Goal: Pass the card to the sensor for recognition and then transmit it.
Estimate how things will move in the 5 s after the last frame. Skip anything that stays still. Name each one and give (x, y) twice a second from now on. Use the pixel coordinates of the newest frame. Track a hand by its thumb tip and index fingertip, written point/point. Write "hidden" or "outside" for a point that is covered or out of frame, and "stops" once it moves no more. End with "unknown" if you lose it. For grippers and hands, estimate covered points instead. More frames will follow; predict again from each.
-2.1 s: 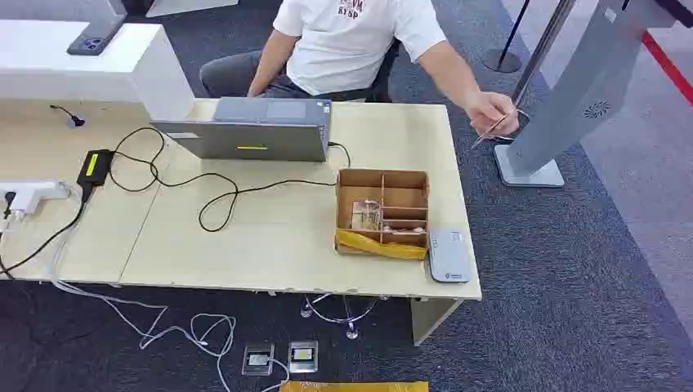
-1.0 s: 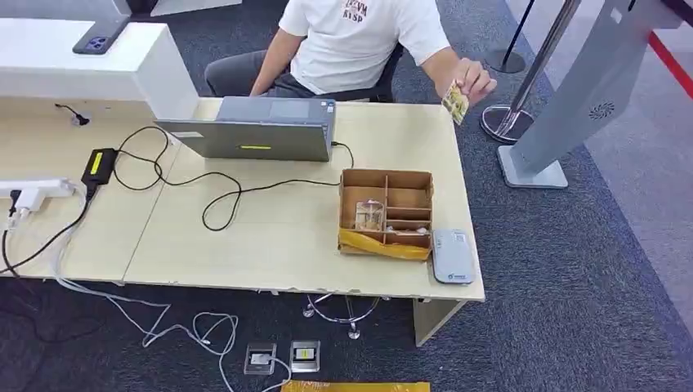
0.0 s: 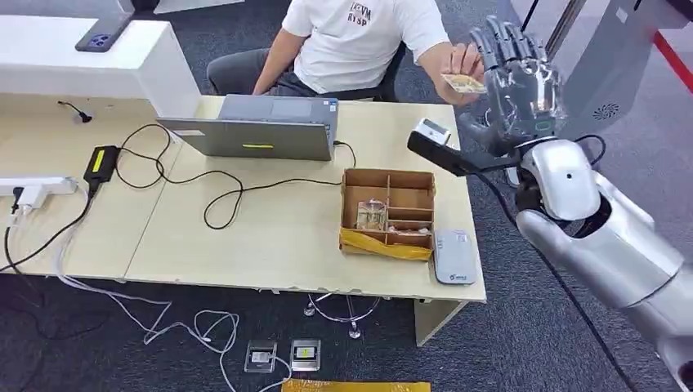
yellow patterned card: (463, 83) (436, 154) hidden hidden (465, 178) (460, 192) (453, 215) (438, 235) (467, 222) (507, 189) (491, 213)
human hand on the right: (447, 71)/(456, 71) (429, 141)/(420, 145) (410, 128)/(412, 133) (371, 115)/(380, 127) (378, 147)/(382, 157) (375, 154)/(378, 163) (375, 157)/(379, 165) (385, 151)/(395, 157) (397, 165)/(408, 171) (350, 151)/(354, 159) (353, 160)/(361, 167)
five-fingered robot hand: (460, 118)/(474, 29) (437, 156)/(421, 88) (437, 147)/(425, 106) (435, 141)/(427, 117) (450, 163)/(443, 148) (456, 192)/(450, 183) (449, 217)/(443, 207) (434, 235)/(430, 224) (462, 224)/(457, 214) (505, 194)/(500, 181) (487, 215)/(483, 206)

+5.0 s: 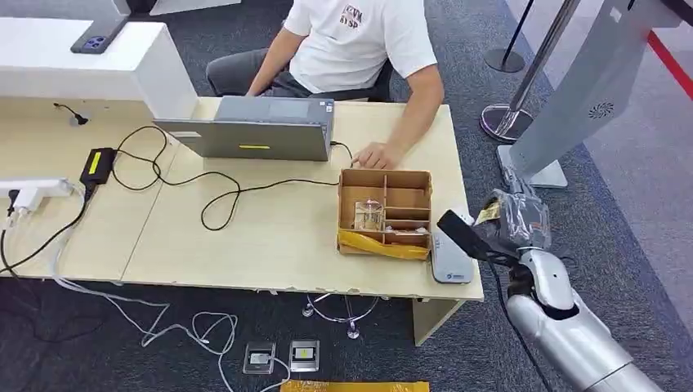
yellow patterned card: (491, 213) (485, 234) (481, 247) (478, 248) (472, 250) (465, 248) (464, 237) (463, 226) (453, 176) (441, 116) hidden
human hand on the right: (353, 160)/(361, 167) (354, 160)/(361, 167) (354, 160)/(362, 167) (354, 161)/(362, 167) (354, 161)/(362, 167) (354, 161)/(362, 167) (354, 161)/(362, 167) (354, 161)/(362, 167) (388, 132)/(391, 156) (430, 94)/(427, 143) (427, 101)/(424, 149)
five-fingered robot hand: (487, 215)/(483, 206) (481, 239)/(476, 229) (477, 253)/(470, 243) (474, 253)/(468, 243) (468, 254)/(462, 245) (461, 252)/(454, 243) (460, 241)/(453, 232) (458, 230)/(452, 220) (448, 179)/(442, 169) (436, 119)/(430, 108) (427, 130)/(421, 112)

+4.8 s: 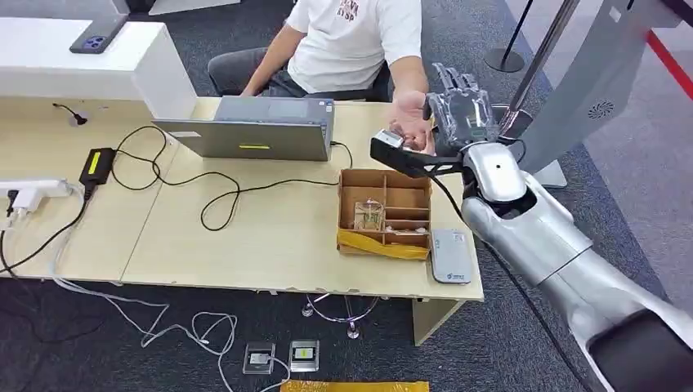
yellow patterned card: hidden (415, 132) hidden hidden (368, 157) stops
dark blue smartphone: (101, 34) (101, 34) (101, 34) (100, 34) (98, 34) (101, 31) (159, 10) (240, 14) (274, 22) (278, 32) (283, 43)
human hand on the left: outside outside outside (145, 17)/(126, 5) (121, 31)/(96, 22) (117, 34)/(92, 23) (172, 8)/(157, 15) (252, 12)/(238, 22) (285, 17)/(272, 29) (277, 22)/(273, 38) (266, 30)/(271, 46)
human hand on the right: (429, 99)/(429, 147) (425, 105)/(418, 150) (399, 131)/(396, 159) (365, 159)/(372, 169) (353, 152)/(363, 167) stops
five-fingered robot hand: (433, 125)/(426, 114) (418, 138)/(414, 108) (410, 143)/(418, 89) (401, 157)/(423, 79) (374, 219)/(390, 142) (370, 247)/(374, 178) (376, 261)/(371, 198) (381, 257)/(381, 198) (388, 254)/(391, 195) (396, 255)/(401, 196) (401, 255)/(407, 197)

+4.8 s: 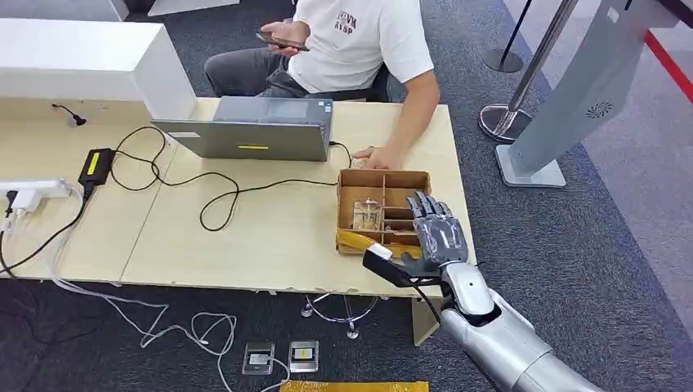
human hand on the left: (263, 28)/(271, 45) (270, 33)/(270, 48) (276, 38)/(270, 50) (281, 42)/(270, 52) (279, 39)/(270, 52) (277, 35)/(270, 51) stops
human hand on the right: (353, 155)/(364, 169) (353, 155)/(364, 169) (353, 155)/(364, 169) (353, 155)/(364, 169) (353, 155)/(363, 170) (353, 156)/(363, 171) (353, 156)/(363, 171) (353, 156)/(363, 170) (354, 155)/(363, 170) (386, 138)/(391, 155) (417, 121)/(419, 139)
five-fingered robot hand: (402, 256)/(408, 197) (399, 255)/(404, 197) (396, 255)/(400, 196) (395, 253)/(398, 198) (397, 246)/(398, 208) (400, 239)/(399, 218) (407, 211)/(404, 200) (419, 153)/(414, 140) (417, 118)/(412, 106) (426, 119)/(421, 103) (436, 121)/(431, 100)

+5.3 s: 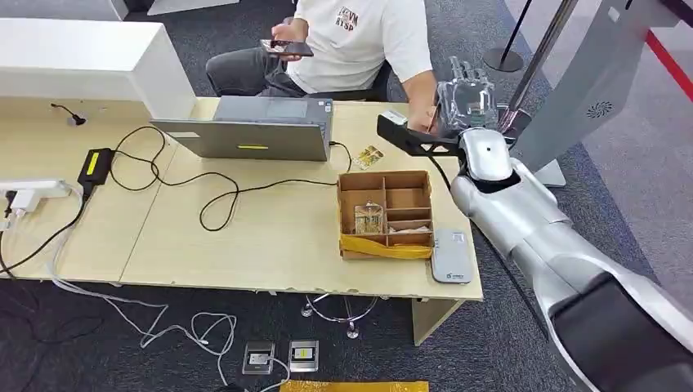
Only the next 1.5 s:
dark blue smartphone: (287, 48) (209, 38) (131, 28) (84, 23)
human hand on the left: (274, 36)/(272, 52) (194, 25)/(201, 39) (115, 14)/(129, 25) (67, 8)/(87, 17)
human hand on the right: (436, 110)/(435, 130) (422, 123)/(426, 137) (408, 135)/(416, 143) (400, 143)/(410, 147)
five-fingered robot hand: (442, 121)/(436, 99) (513, 127)/(534, 88) (584, 133)/(632, 78) (627, 136)/(691, 71)

